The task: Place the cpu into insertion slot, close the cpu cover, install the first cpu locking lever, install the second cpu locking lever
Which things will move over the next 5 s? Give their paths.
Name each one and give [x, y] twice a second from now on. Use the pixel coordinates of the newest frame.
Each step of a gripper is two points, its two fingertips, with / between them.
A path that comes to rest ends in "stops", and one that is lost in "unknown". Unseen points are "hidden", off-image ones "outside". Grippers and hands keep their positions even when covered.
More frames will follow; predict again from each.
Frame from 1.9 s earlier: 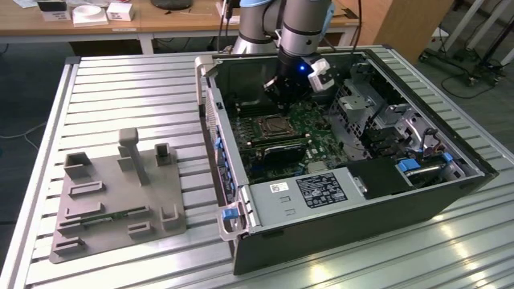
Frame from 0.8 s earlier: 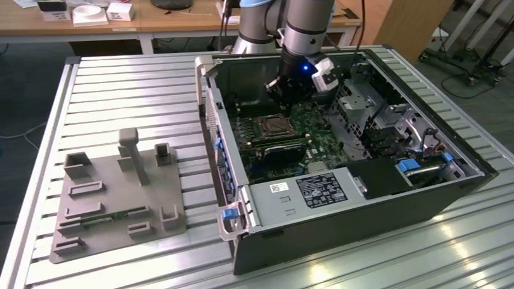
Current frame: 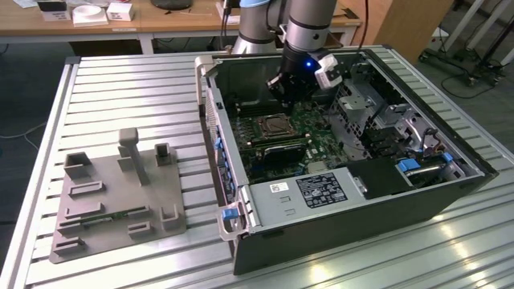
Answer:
gripper: [287, 114]/[287, 114] [289, 117]/[288, 117] [289, 118]/[289, 118] [290, 116]/[290, 116] [291, 114]/[291, 114] [292, 117]/[292, 117] [293, 120]/[293, 121] [289, 123]/[289, 123] [284, 126]/[284, 126] [278, 129]/[278, 129] [274, 130]/[274, 130]

